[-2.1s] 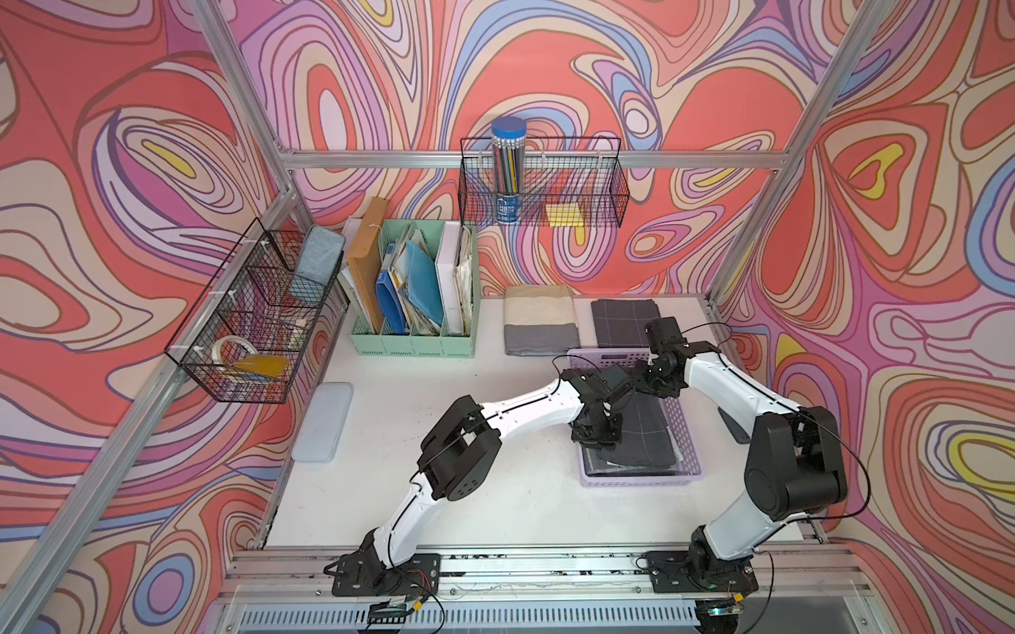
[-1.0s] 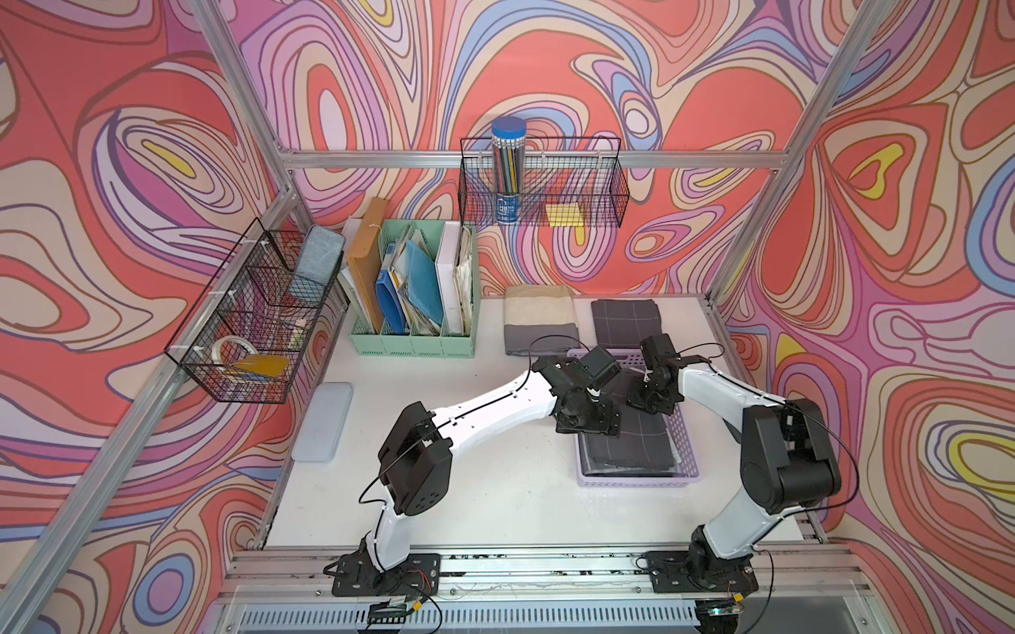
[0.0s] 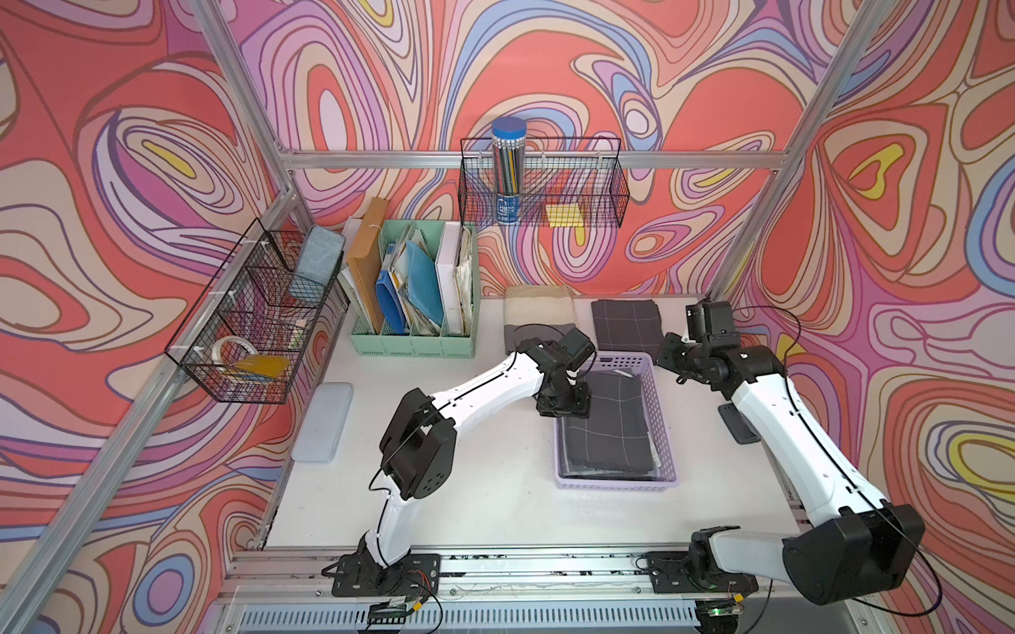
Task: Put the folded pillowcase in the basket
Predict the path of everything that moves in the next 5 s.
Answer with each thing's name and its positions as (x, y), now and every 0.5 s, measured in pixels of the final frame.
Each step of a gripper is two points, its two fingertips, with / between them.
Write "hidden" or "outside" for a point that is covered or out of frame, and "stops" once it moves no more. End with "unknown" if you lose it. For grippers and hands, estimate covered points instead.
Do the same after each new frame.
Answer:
purple plastic basket: (612, 420) (612, 421) (603, 425) (549, 430) (504, 427) stops
dark grey checked pillowcase: (607, 423) (609, 424) (604, 428) (552, 432) (508, 430) stops
dark grey checked pillowcase: (628, 331) (628, 331) (628, 331) (628, 331) (628, 332) (630, 340) (631, 371) (632, 395) stops
robot's left gripper: (563, 416)/(588, 417) (545, 410)/(575, 415) (562, 418)/(563, 418) (488, 419)/(490, 419) (448, 423)/(449, 423) (424, 429)/(453, 432) (444, 376)/(478, 378) (536, 410)/(567, 415) (583, 433)/(613, 438) stops
robot's right gripper: (662, 352)/(670, 356) (661, 360)/(672, 365) (664, 362)/(675, 366) (654, 368)/(655, 368) (623, 355)/(624, 355) (622, 360)/(622, 360) (630, 420)/(630, 420) (652, 385)/(652, 385) (661, 431)/(661, 432) (672, 419)/(672, 419) (665, 416)/(665, 416)

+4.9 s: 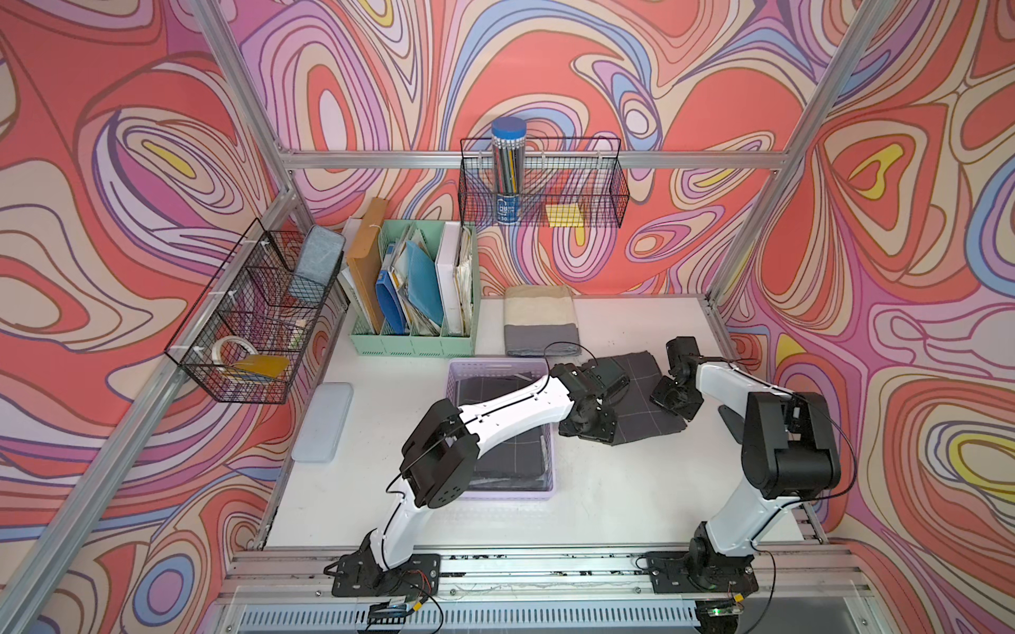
dark grey checked pillowcase: (634, 398) (636, 411) (636, 417) (636, 417) (636, 417) (639, 415) (637, 405) (622, 393) (545, 406) (502, 422) (501, 429)
robot's left gripper: (580, 434)/(609, 439) (580, 436)/(609, 441) (579, 444)/(606, 449) (584, 448)/(610, 452) (597, 453)/(610, 455) (609, 454)/(609, 454) (607, 434)/(608, 434) (604, 409)/(605, 409) (492, 426)/(493, 426) (466, 457)/(466, 457) (463, 469)/(464, 469)
robot's right gripper: (666, 411)/(666, 411) (663, 439)/(663, 439) (649, 379)/(666, 388) (654, 370)/(673, 379) (651, 381)/(668, 388) (653, 383)/(654, 384) (656, 378)/(658, 379) (655, 357)/(656, 358) (556, 364)/(558, 365) (526, 373)/(528, 374) (523, 382)/(531, 384)

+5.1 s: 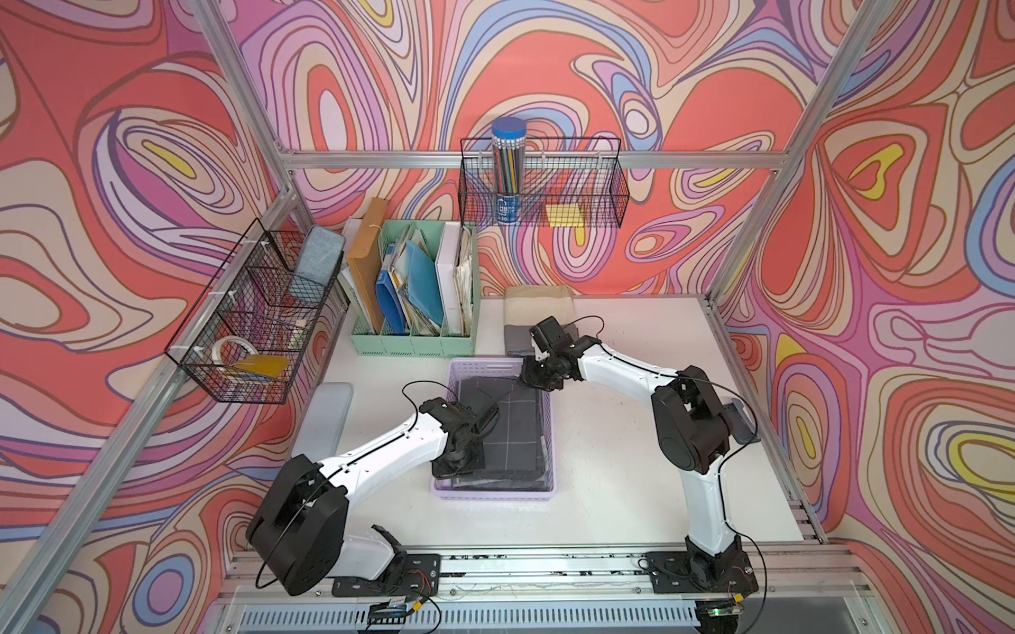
purple plastic basket: (496, 428) (498, 428) (498, 428) (498, 428) (512, 428) (536, 428) (603, 411) (622, 404) (641, 397) stops
dark grey checked pillowcase: (501, 430) (503, 430) (503, 430) (503, 430) (515, 430) (536, 430) (605, 412) (623, 406) (641, 400) stops
robot's left gripper: (462, 471)/(464, 471) (450, 459)/(480, 454) (506, 407)/(507, 407) (516, 419)/(516, 419) (488, 376)/(514, 373) (460, 390)/(487, 387) (475, 395)/(500, 393) (495, 393)/(518, 390) (525, 356)/(548, 353) (521, 347)/(543, 343) (525, 354)/(536, 351)
robot's right gripper: (521, 381)/(531, 383) (522, 361)/(539, 364) (558, 368)/(559, 368) (560, 396)/(577, 398) (550, 418)/(556, 418) (579, 416)/(581, 416) (663, 408)/(664, 408) (695, 399)/(705, 400) (691, 376)/(711, 383) (674, 378)/(693, 386) (670, 376)/(687, 384)

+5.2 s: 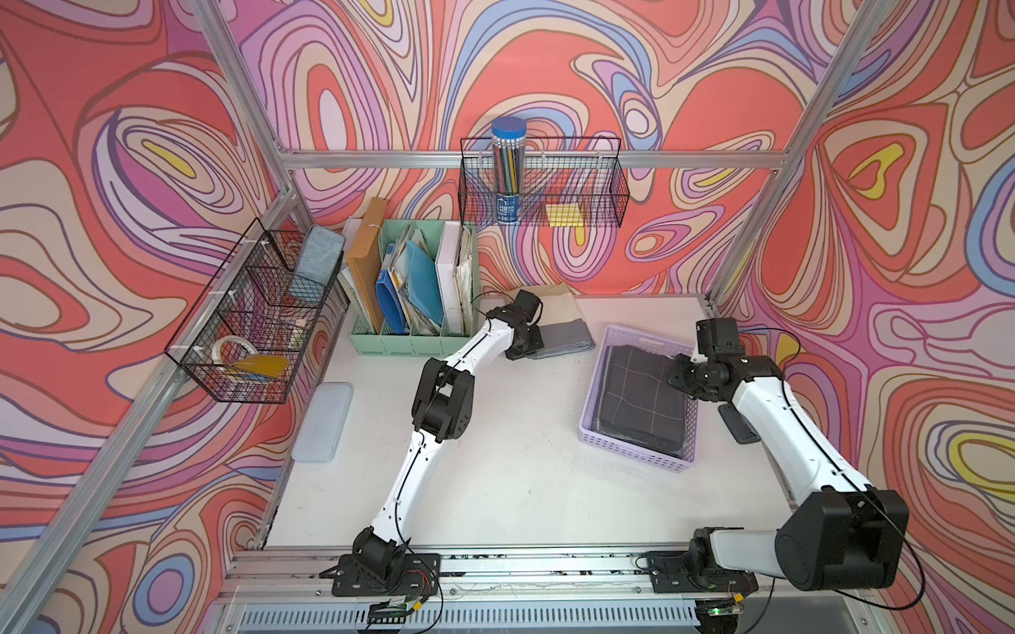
purple plastic basket: (642, 396) (642, 396) (642, 396) (636, 391) (631, 387) (631, 387) (624, 389) stops
dark grey checked pillowcase: (642, 399) (642, 399) (642, 399) (636, 393) (631, 388) (631, 388) (624, 391) stops
beige and grey striped pillowcase: (549, 320) (528, 368) (503, 427) (494, 443) stops
robot's left gripper: (532, 352)/(534, 352) (501, 403)/(502, 402) (459, 469)/(460, 469) (442, 483)/(470, 480) (442, 478)/(472, 475) (441, 475)/(471, 472) (441, 478)/(471, 475) (431, 483)/(463, 478) (434, 488)/(465, 480) (443, 486)/(471, 478) (432, 487)/(464, 479)
robot's right gripper: (670, 376)/(687, 383) (661, 373)/(677, 379) (582, 398)/(599, 400) (588, 421)/(589, 421) (582, 424)/(595, 425) (587, 430)/(598, 430) (574, 437)/(585, 438) (545, 401)/(563, 401) (518, 405)/(539, 402) (520, 398)/(538, 397) (514, 398)/(530, 398)

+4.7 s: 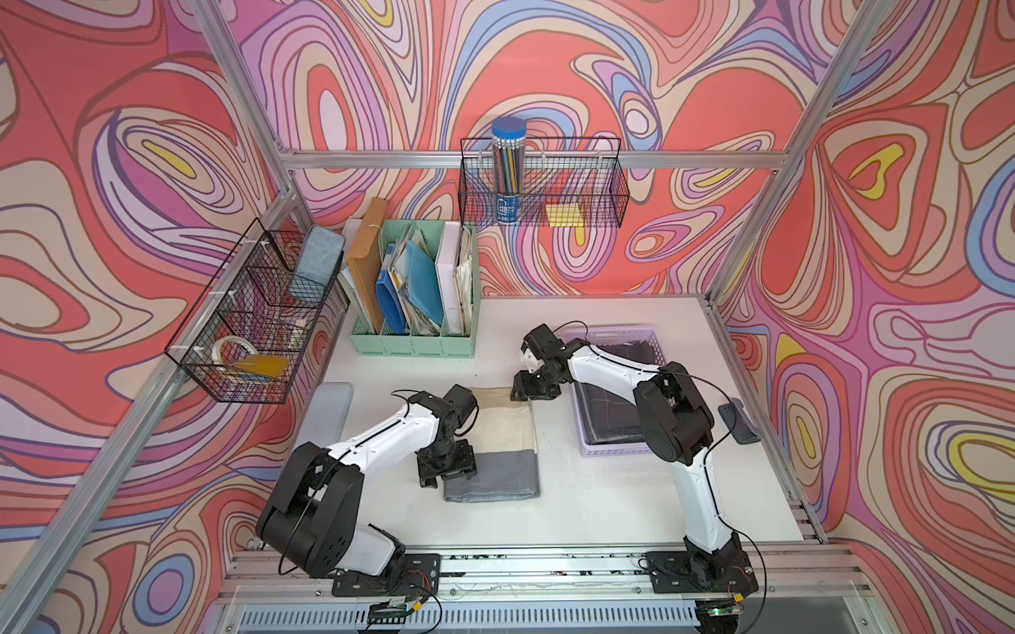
beige and grey striped pillowcase: (492, 444) (493, 444) (494, 444) (495, 445) (496, 445) (500, 423) (546, 400) (601, 378) (625, 376) (631, 384) (630, 388)
robot's left gripper: (438, 486)/(468, 478) (433, 497)/(464, 490) (435, 498)/(466, 490) (448, 497)/(468, 492) (464, 492)/(465, 491) (476, 445)/(477, 444) (487, 423)/(488, 423) (562, 402)/(564, 401) (623, 408)/(624, 408) (616, 410)/(618, 410) (603, 433)/(605, 433)
robot's right gripper: (513, 398)/(531, 398) (514, 398)/(530, 398) (514, 398)/(529, 398) (516, 400)/(525, 399) (518, 402)/(519, 402) (524, 386)/(525, 386) (532, 360)/(533, 360) (601, 324)/(602, 325) (639, 330)/(640, 330) (639, 339)/(640, 339) (644, 343)/(645, 343)

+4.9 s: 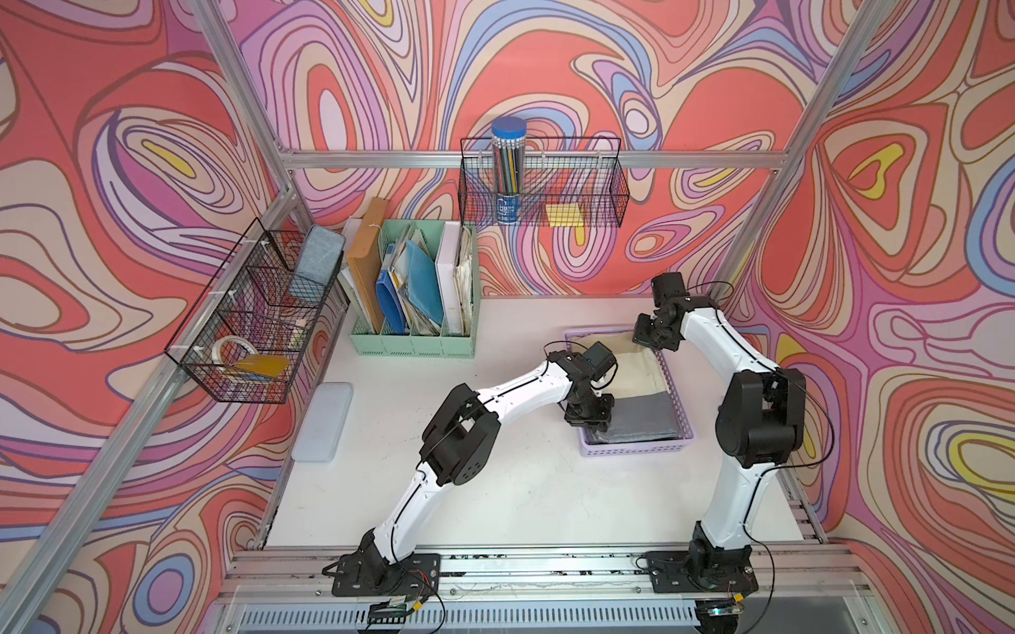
purple plastic basket: (626, 391) (626, 391) (625, 391) (625, 391) (625, 391) (625, 391) (624, 400) (575, 410) (548, 410) stops
beige and grey striped pillowcase: (630, 388) (631, 388) (625, 390) (624, 390) (622, 390) (622, 390) (623, 400) (574, 409) (546, 409) stops
robot's left gripper: (605, 431)/(606, 431) (603, 432)/(608, 432) (592, 428)/(614, 429) (580, 411)/(617, 414) (560, 408)/(593, 411) (559, 391)/(585, 390) (576, 387)/(576, 387) (535, 399)/(536, 399) (494, 407)/(495, 407) (480, 408)/(513, 405) (446, 398)/(483, 397)
robot's right gripper: (644, 341)/(645, 342) (640, 348)/(641, 349) (638, 348)/(651, 352) (644, 344)/(659, 348) (651, 344)/(655, 345) (647, 363)/(653, 365) (666, 345)/(673, 348) (662, 346)/(669, 349) (657, 346)/(666, 350) (655, 347)/(672, 353) (655, 340)/(685, 352)

